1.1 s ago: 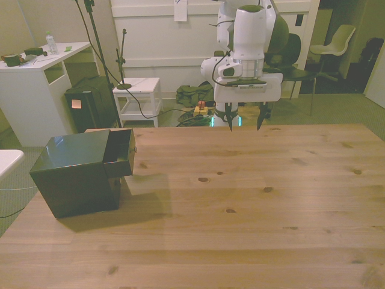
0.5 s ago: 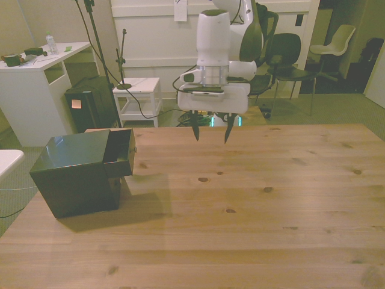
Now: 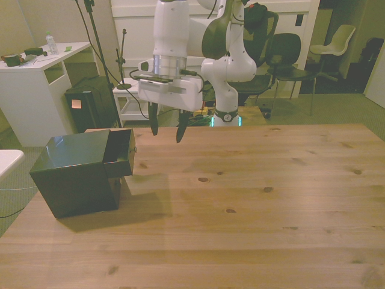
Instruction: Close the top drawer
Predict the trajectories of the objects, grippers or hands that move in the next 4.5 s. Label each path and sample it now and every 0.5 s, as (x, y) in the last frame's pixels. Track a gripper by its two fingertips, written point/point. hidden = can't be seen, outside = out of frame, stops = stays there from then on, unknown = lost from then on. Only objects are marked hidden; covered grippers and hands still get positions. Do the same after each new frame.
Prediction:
black drawer with knob: (101, 155) (101, 155) (101, 155) (101, 155) (101, 155) (98, 155) (91, 155) (83, 156) (79, 157) (78, 157)
gripper: (157, 133)/(179, 140) (141, 139)/(159, 148) (146, 140)/(159, 146) (142, 138)/(149, 142) (141, 140)/(141, 140) (135, 139)/(135, 139) (127, 138)/(127, 138) (119, 138)/(119, 138) (115, 138)/(115, 138) (122, 142)/(122, 142)

